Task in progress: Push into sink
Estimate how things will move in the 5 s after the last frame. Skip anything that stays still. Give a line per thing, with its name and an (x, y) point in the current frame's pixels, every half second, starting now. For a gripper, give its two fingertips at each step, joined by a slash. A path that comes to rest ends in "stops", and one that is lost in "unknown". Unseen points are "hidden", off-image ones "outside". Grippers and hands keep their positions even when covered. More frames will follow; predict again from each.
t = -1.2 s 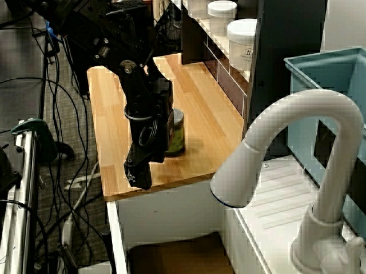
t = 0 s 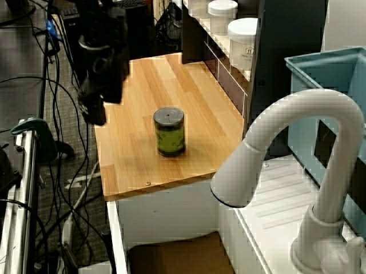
green can with metal lid: (170, 132) (170, 132) (170, 132) (170, 132) (170, 132) (170, 132) (170, 132) (170, 132) (170, 132) (170, 140) (168, 157)
black robot gripper: (94, 123)/(101, 125) (102, 105)/(109, 106) (110, 86)/(116, 87) (118, 68)/(124, 68) (130, 64)/(136, 64) (144, 67)/(151, 67) (164, 79)/(170, 79) (153, 99)/(160, 99) (154, 113)/(162, 113) (158, 126)/(166, 126) (159, 141)/(167, 141)

